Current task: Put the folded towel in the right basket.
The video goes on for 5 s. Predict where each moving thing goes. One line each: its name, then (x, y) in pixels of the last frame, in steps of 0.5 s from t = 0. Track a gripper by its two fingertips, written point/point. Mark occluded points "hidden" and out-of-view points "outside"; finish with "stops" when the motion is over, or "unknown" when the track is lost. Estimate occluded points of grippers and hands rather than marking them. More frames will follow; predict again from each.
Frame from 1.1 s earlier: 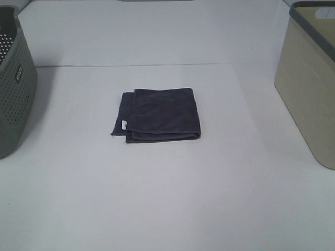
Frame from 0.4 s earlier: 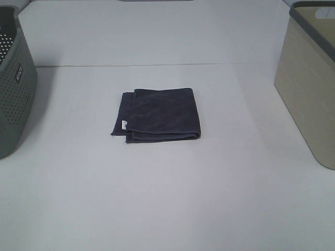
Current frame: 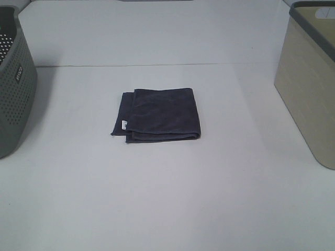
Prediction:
black robot gripper: outside outside outside outside outside outside outside outside (198, 74)/(234, 90) (191, 95)/(223, 112) (165, 97)/(198, 112)

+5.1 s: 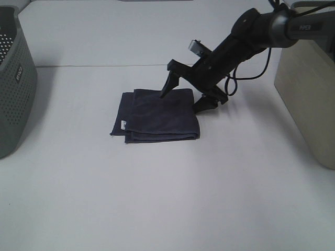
dark folded towel: (158, 116) (125, 117) (158, 94) (237, 27) hidden hidden hidden hidden hidden hidden hidden
black robot gripper: (161, 97)/(195, 111) (147, 114)/(158, 115) (150, 115)/(159, 115) outside outside outside outside outside outside outside outside

